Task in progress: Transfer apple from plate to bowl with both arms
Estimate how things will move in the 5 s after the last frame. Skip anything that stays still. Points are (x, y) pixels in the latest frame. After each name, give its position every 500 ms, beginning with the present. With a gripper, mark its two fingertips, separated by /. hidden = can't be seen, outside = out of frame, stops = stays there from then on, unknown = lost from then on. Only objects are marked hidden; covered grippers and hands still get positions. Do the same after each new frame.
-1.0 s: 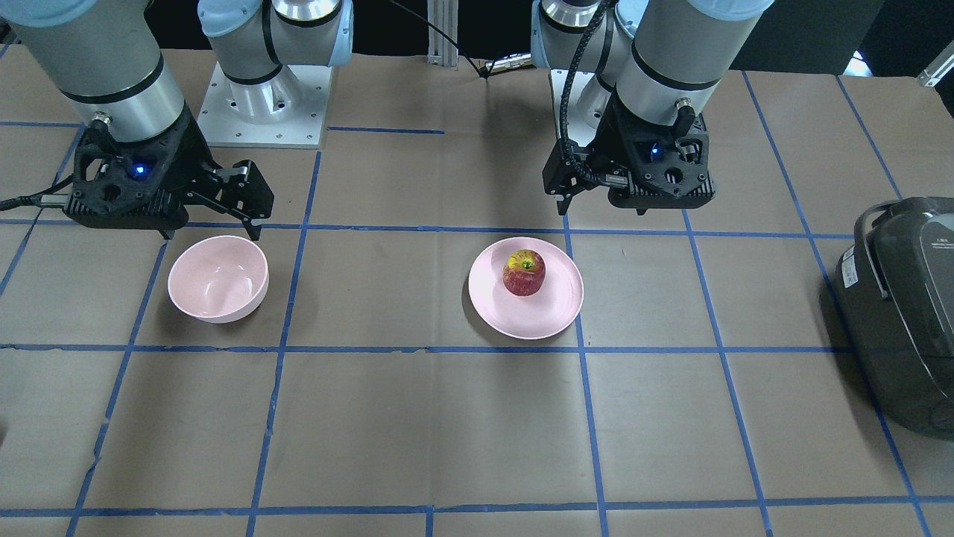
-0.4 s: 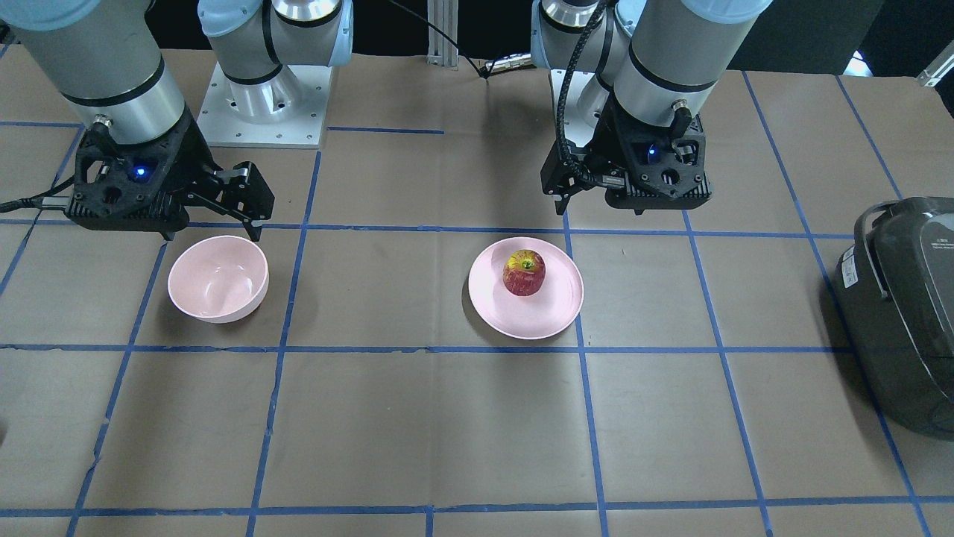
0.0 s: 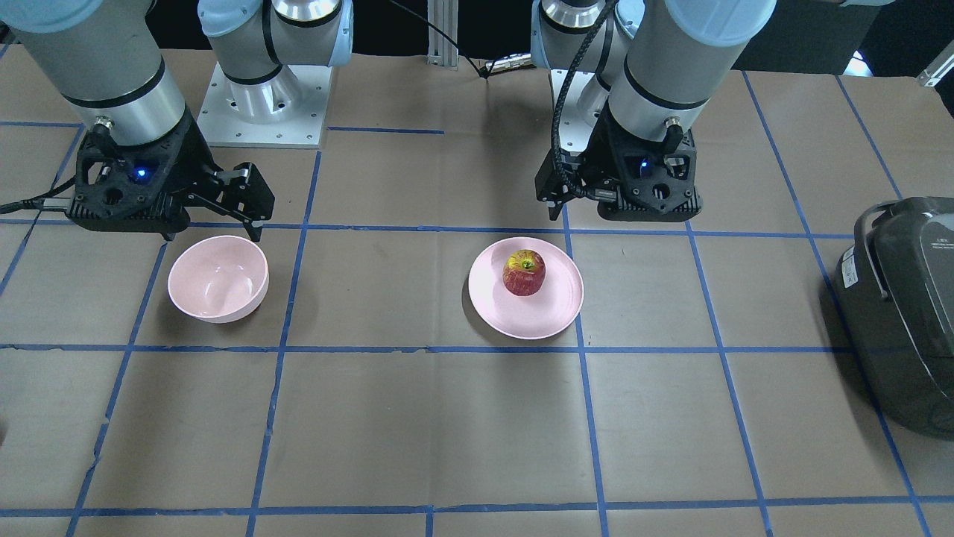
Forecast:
red-yellow apple: (523, 272) (523, 272) (523, 272) (523, 272) (523, 273) (525, 276) (534, 239) (512, 241) (471, 247) (436, 262) (401, 280)
pink bowl: (218, 277) (218, 277) (218, 277) (218, 277) (222, 279) (239, 287) (332, 288) (339, 288) (351, 289) stops
robot's left gripper: (620, 222)/(551, 222) (584, 256)/(527, 255) (565, 266)/(514, 264) (551, 273)/(502, 270) (546, 280)/(504, 277) (549, 280)/(509, 276) (560, 241)/(512, 236) (562, 235)/(514, 232) (508, 238)/(462, 242) (430, 267)/(387, 277) (376, 278)/(335, 291)
robot's right gripper: (254, 237)/(176, 236) (194, 255)/(122, 250) (184, 275)/(122, 270) (196, 283)/(151, 281) (185, 282)/(179, 282) (200, 287)/(197, 287) (290, 288)/(287, 288) (314, 285)/(311, 285) (316, 294)/(280, 293) (232, 277)/(163, 269) (184, 253)/(109, 240)

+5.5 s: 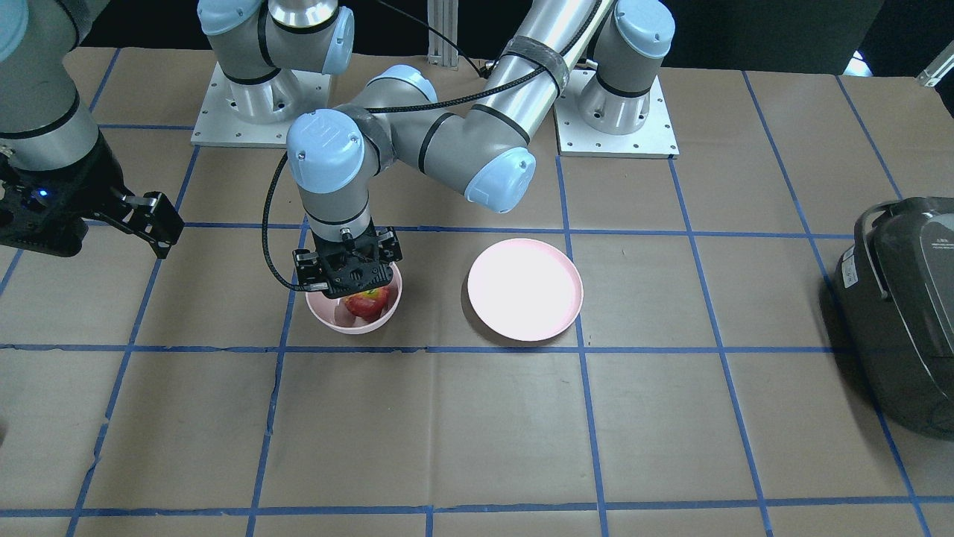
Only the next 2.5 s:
robot's left gripper: (377, 280)/(330, 293) (419, 250)/(359, 261) (548, 217)/(478, 216) (640, 191)/(567, 184) (652, 190)/(579, 181) (651, 190)/(578, 182)
robot's right gripper: (164, 252)/(87, 236) (168, 251)/(91, 236) (209, 248)/(136, 238) (242, 243)/(168, 235) (237, 243)/(161, 235) (237, 243)/(160, 235)

